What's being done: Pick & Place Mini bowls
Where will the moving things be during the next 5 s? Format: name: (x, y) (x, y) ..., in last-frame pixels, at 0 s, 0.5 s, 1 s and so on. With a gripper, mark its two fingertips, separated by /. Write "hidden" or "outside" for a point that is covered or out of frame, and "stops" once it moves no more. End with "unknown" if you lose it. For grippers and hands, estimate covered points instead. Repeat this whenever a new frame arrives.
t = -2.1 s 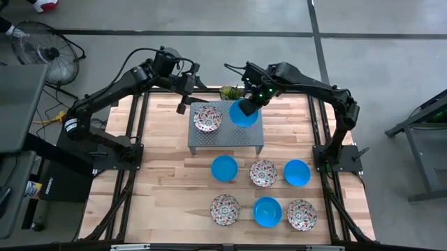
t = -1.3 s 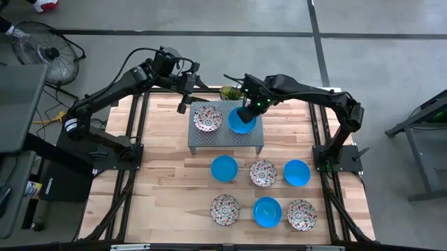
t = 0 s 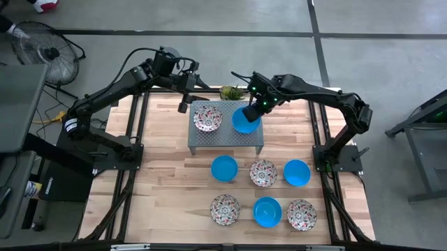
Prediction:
robot's right gripper: (254, 114)/(255, 114) (253, 114)/(256, 113) (270, 115)/(273, 113) (284, 123)/(288, 121) (284, 150)/(287, 149) (283, 163)/(287, 163) (285, 170)/(289, 171) (283, 168)/(287, 168) (281, 167)/(286, 167) (283, 167)/(285, 167) (285, 170)/(285, 170)

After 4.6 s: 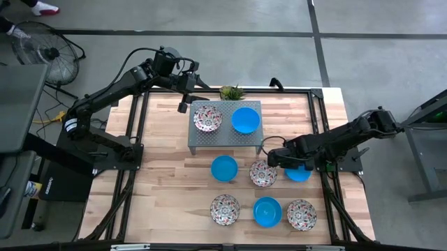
blue mini bowl: (298, 169) (298, 170) (299, 169) (302, 159) (297, 139) (280, 115) (266, 106) (253, 104) (247, 110) (246, 117) (244, 119)
robot's left gripper: (212, 90)/(209, 99) (212, 90)/(209, 99) (212, 90)/(209, 99) (212, 90)/(209, 99) (211, 90)/(209, 99) (211, 88)/(209, 97) (201, 88)/(200, 97) (187, 95)/(187, 104) (184, 104)/(184, 112) (179, 109)/(179, 117) (180, 110)/(180, 118)
robot's right gripper: (283, 167)/(284, 167) (285, 171)/(285, 171) (287, 171)/(287, 171) (291, 167)/(291, 167) (289, 147)/(289, 147) (281, 125)/(281, 125) (269, 118)/(269, 118) (259, 118)/(259, 118) (254, 122)/(254, 122) (252, 123)/(252, 123) (249, 131)/(249, 131)

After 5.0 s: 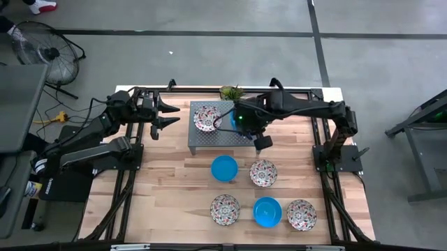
robot's right gripper: (249, 131)/(249, 131) (251, 130)/(251, 130) (251, 131)/(251, 131) (251, 131)/(251, 131) (252, 132)/(251, 129) (253, 132)/(251, 127) (247, 131)/(247, 126) (245, 123)/(245, 123) (244, 129)/(244, 129) (246, 130)/(246, 130) (247, 131)/(247, 131)

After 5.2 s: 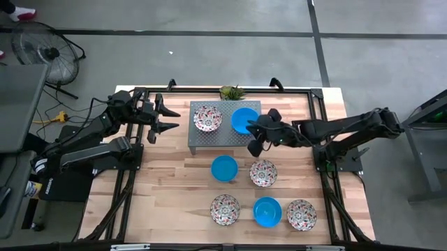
floral patterned mini bowl: (263, 173) (263, 173) (263, 173) (263, 173) (263, 173) (263, 173) (264, 174) (264, 175) (263, 174) (253, 161) (241, 142)
robot's right gripper: (245, 128)/(245, 128) (255, 129)/(255, 129) (278, 161)/(278, 161) (278, 178)/(281, 176) (272, 177)/(278, 176) (271, 176)/(278, 175) (271, 175)/(276, 174) (273, 174)/(274, 174) (271, 172)/(271, 172) (260, 153)/(260, 153) (247, 127)/(247, 127)

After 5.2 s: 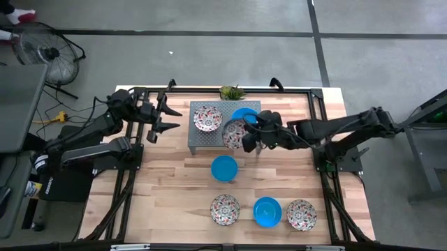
floral patterned mini bowl: (236, 134) (230, 119) (226, 107) (227, 105) (226, 103) (222, 105) (220, 107) (217, 112) (212, 112) (198, 114) (203, 113)
robot's left gripper: (182, 116)/(180, 125) (188, 113)/(189, 122) (197, 110)/(199, 119) (210, 107)/(213, 116) (214, 100)/(219, 109) (210, 96)/(216, 104) (210, 96)/(212, 99) (212, 100)/(212, 100) (206, 99)/(206, 99) (197, 101)/(198, 102) (204, 104)/(204, 104)
robot's right gripper: (244, 125)/(244, 125) (240, 110)/(240, 110) (238, 98)/(239, 98) (239, 97)/(239, 97) (238, 97)/(238, 97) (231, 103)/(231, 103) (229, 106)/(230, 105) (224, 112)/(230, 105) (242, 103)/(252, 95) (259, 105)/(269, 97) (255, 116)/(263, 108)

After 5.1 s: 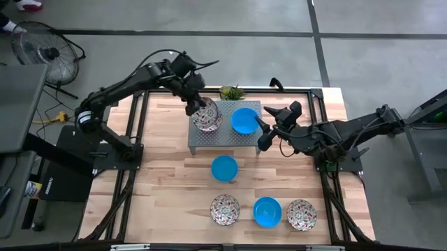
robot's left gripper: (205, 104)/(205, 105) (201, 102)/(201, 102) (201, 102)/(201, 103) (202, 104)/(203, 104) (204, 105)/(204, 106) (204, 101)/(205, 107) (207, 93)/(208, 98) (203, 108)/(204, 114) (197, 123)/(198, 130) (184, 137)/(185, 144) (172, 144)/(173, 151)
robot's right gripper: (255, 117)/(263, 109) (255, 118)/(263, 110) (255, 118)/(263, 110) (254, 119)/(262, 111) (254, 121)/(262, 113) (254, 122)/(262, 113) (255, 123)/(263, 114) (256, 124)/(263, 116) (260, 128)/(267, 120) (269, 146)/(275, 138) (285, 178)/(290, 171)

